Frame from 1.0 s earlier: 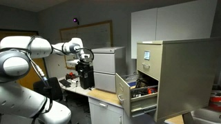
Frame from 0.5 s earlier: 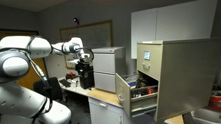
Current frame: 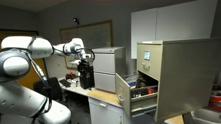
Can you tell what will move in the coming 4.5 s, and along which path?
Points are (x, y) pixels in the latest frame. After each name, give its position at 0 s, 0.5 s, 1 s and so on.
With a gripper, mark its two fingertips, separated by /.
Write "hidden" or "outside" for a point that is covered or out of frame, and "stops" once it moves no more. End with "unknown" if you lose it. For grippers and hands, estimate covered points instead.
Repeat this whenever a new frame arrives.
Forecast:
beige filing cabinet drawer: (136, 94) (136, 94) (136, 94) (139, 94) (143, 93) (149, 92) (154, 90) (159, 90) stops
gripper: (88, 76)/(82, 75) (100, 80)/(95, 80) (111, 83)/(109, 84) (118, 80)/(118, 80) (125, 83)/(125, 83) (132, 81)/(132, 81) (137, 78)/(137, 78) (141, 75)/(141, 75) stops

